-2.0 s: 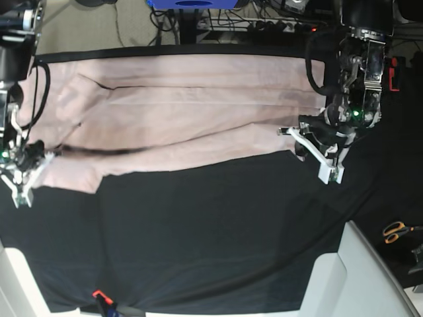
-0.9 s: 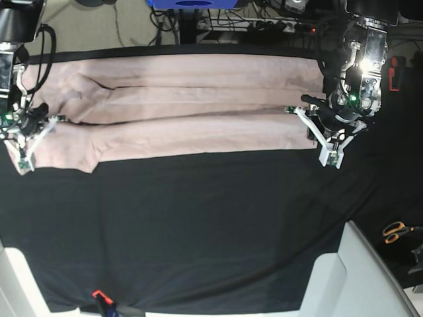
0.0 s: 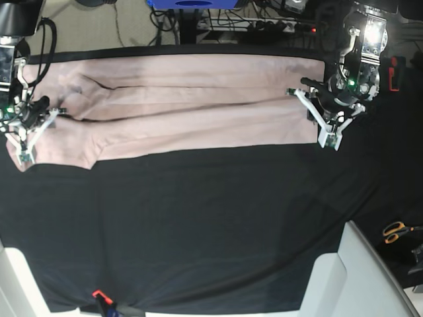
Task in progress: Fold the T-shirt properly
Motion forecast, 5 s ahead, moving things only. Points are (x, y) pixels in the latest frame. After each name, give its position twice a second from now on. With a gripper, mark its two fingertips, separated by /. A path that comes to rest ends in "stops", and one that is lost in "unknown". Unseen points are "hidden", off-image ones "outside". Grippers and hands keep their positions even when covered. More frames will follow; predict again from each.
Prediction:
robot's left gripper: (312, 119)/(311, 119) (313, 121)/(312, 121) (312, 121)/(311, 121) (313, 121)/(312, 121) (314, 118)/(313, 117) (314, 119)/(313, 119) (314, 121)/(313, 121) (311, 126)/(310, 126) (317, 126)/(304, 123) (340, 132)/(314, 134) (333, 111)/(313, 110)
robot's right gripper: (41, 130)/(41, 130) (47, 128)/(46, 128) (29, 146)/(13, 146) (51, 164)/(51, 164) (21, 164)/(21, 163) (6, 171)/(5, 171) (8, 189)/(7, 189) (9, 182)/(9, 182) (13, 181)/(12, 181) (14, 173)/(13, 173) (15, 169)/(15, 169)

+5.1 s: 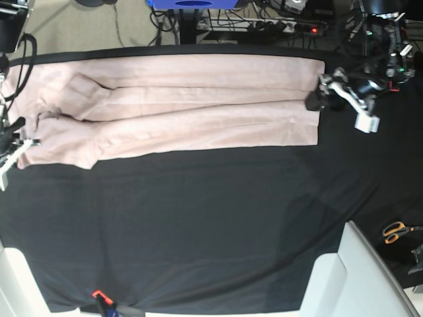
pink T-shirt: (159, 106) (159, 106) (153, 109) (142, 109) (130, 109) (117, 109) (114, 109) stops
robot's left gripper: (330, 109)/(309, 108) (309, 109)/(293, 108) (295, 123)/(294, 123) (211, 113)/(209, 112) (166, 117)/(164, 116) (158, 121)/(156, 120) (152, 113)/(149, 111) (147, 133)/(129, 123) (168, 168)/(150, 160) (317, 107)/(317, 107) (347, 95)/(347, 95)
robot's right gripper: (15, 169)/(15, 169) (15, 169)/(15, 169) (16, 164)/(15, 164) (19, 163)/(18, 163) (19, 163)/(18, 163) (19, 163)/(18, 163) (19, 164)/(18, 164) (19, 164)/(18, 164) (33, 164)/(33, 164) (119, 108)/(108, 109) (134, 77)/(116, 77)

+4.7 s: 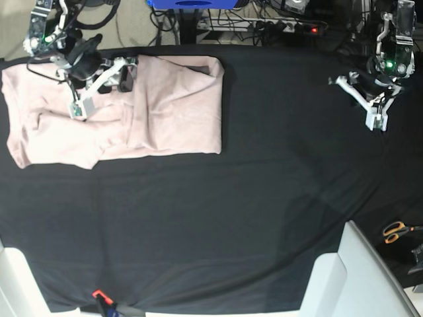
robot's left gripper: (351, 103)/(351, 103) (348, 96)/(347, 95) (347, 96)/(347, 96) (347, 95)/(347, 95) (347, 91)/(347, 91) (347, 91)/(347, 91) (343, 93)/(342, 93) (340, 92)/(340, 92) (340, 92)/(340, 92) (336, 91)/(336, 91) (332, 90)/(331, 90)
robot's right gripper: (129, 93)/(111, 94) (142, 69)/(124, 70) (154, 65)/(136, 67) (146, 68)/(145, 68) (135, 71)/(134, 71) (126, 77)/(125, 77) (115, 92)/(92, 97) (153, 127)/(151, 128) (142, 141)/(140, 142) (77, 161)/(74, 162) (3, 132)/outside

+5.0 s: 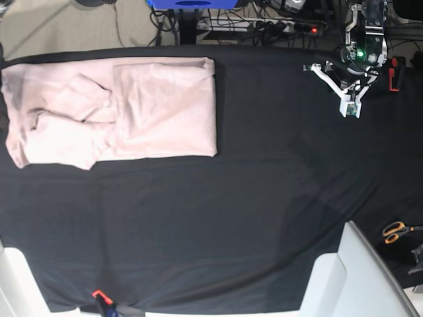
pink T-shirt: (110, 110) (110, 110) (110, 110) (110, 110) (110, 110) (110, 110) (111, 110) (124, 111) (146, 111) (154, 110) (155, 110)
robot's right gripper: (3, 132)/outside (5, 117)/outside (11, 125)/outside (31, 125)/(18, 112) (42, 121)/(26, 111) (42, 116)/(41, 115) (42, 125)/(40, 125) (72, 129)/(69, 131) (127, 125)/(124, 127) (157, 119)/(154, 120) (160, 124)/(157, 125)

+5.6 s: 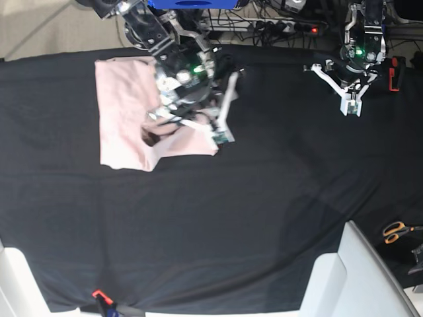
pink T-shirt: (155, 110) (155, 110) (155, 110) (156, 111) (157, 112) (157, 112) (157, 112) (157, 112) (156, 112) (159, 111) (186, 111)
robot's left gripper: (332, 91)/(332, 91) (333, 91)/(333, 91) (332, 91)/(332, 91) (331, 91)/(331, 91) (327, 98)/(327, 98) (307, 115)/(307, 115) (278, 123)/(246, 121) (220, 106)/(193, 97) (200, 115)/(173, 106) (186, 106)/(184, 105) (220, 115)/(218, 113)
robot's right gripper: (218, 107)/(197, 117) (149, 159)/(148, 159) (132, 123)/(132, 123) (175, 138)/(174, 138) (166, 97)/(165, 97) (184, 80)/(183, 80) (101, 119)/(101, 119) (93, 121)/(93, 121) stops

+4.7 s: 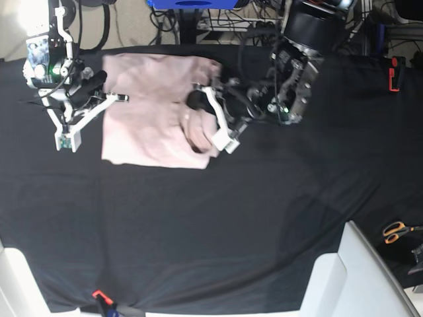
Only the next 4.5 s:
pink T-shirt: (160, 110) (185, 120) (177, 132) (168, 132) (166, 133) (168, 140) (171, 146) (172, 151) stops
robot's left gripper: (193, 104)/(191, 103) (224, 136)/(222, 134) (191, 163)/(191, 159) (176, 163)/(176, 159) (173, 163)/(174, 160) (177, 167)/(178, 163) (184, 181)/(185, 174) (171, 224)/(176, 180) (186, 162)/(186, 162) (199, 116)/(199, 116)
robot's right gripper: (93, 119)/(93, 119) (94, 119)/(94, 119) (97, 119)/(97, 119) (96, 118)/(96, 118) (96, 118)/(96, 118) (96, 119)/(96, 119) (97, 110)/(97, 110) (98, 113)/(98, 113) (96, 110)/(96, 110) (94, 110)/(94, 110)

